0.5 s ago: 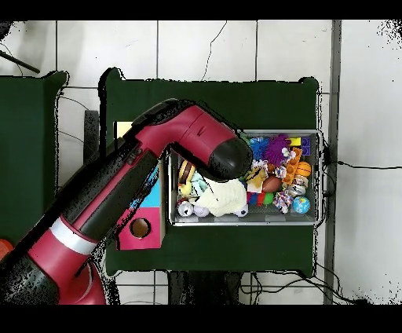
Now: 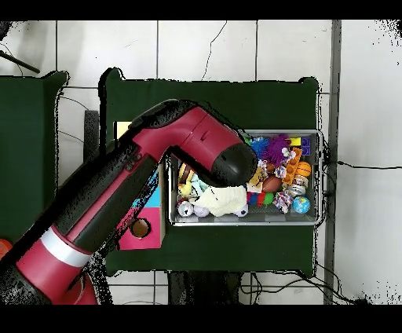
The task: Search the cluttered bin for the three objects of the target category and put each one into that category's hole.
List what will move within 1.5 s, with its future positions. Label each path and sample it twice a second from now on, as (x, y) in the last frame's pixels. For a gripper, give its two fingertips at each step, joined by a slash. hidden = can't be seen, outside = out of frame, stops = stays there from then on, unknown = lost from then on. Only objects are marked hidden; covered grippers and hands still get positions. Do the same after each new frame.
robot gripper: (235, 158)/(235, 172) (219, 157)/(219, 171) (197, 156)/(196, 171) (182, 160)/(180, 175)

